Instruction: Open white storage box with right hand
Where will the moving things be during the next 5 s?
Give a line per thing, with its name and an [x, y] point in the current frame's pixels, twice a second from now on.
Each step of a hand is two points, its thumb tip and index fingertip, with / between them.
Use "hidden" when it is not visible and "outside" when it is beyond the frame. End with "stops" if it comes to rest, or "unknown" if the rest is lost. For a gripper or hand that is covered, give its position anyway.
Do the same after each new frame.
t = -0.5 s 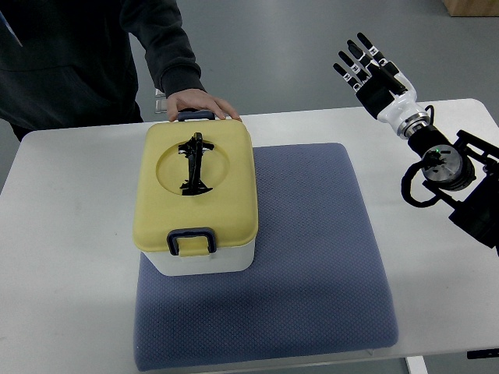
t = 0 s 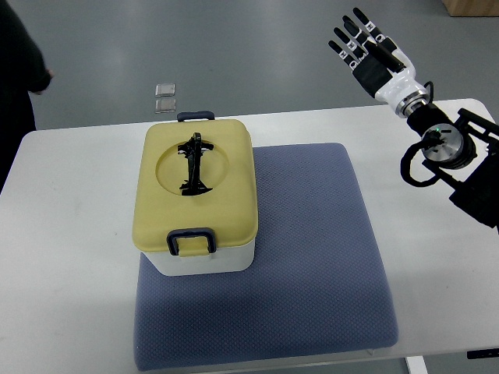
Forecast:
yellow box lid with black handle: [196, 185] [196, 185] [196, 185] [195, 185] [194, 185] [192, 179] [185, 150] [229, 103] [316, 96] [341, 144] [331, 176]
white and black robot hand: [346, 19]/[356, 9] [300, 77]/[275, 56] [253, 135]/[195, 102] [228, 151]/[172, 126] [208, 157]/[163, 145] [193, 154]/[157, 152] [197, 112]/[159, 106] [250, 61]/[212, 50] [343, 61]/[311, 47] [360, 116]/[334, 103] [346, 155]/[319, 138]

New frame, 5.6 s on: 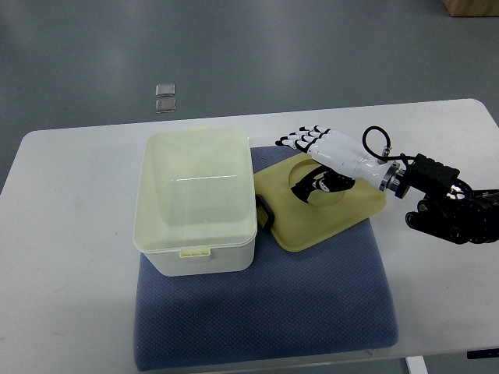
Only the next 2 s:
white and black robot hand: [316, 184]/[277, 143] [339, 124]/[315, 82] [361, 46]/[358, 14] [381, 54]/[360, 28] [384, 74]/[367, 51]

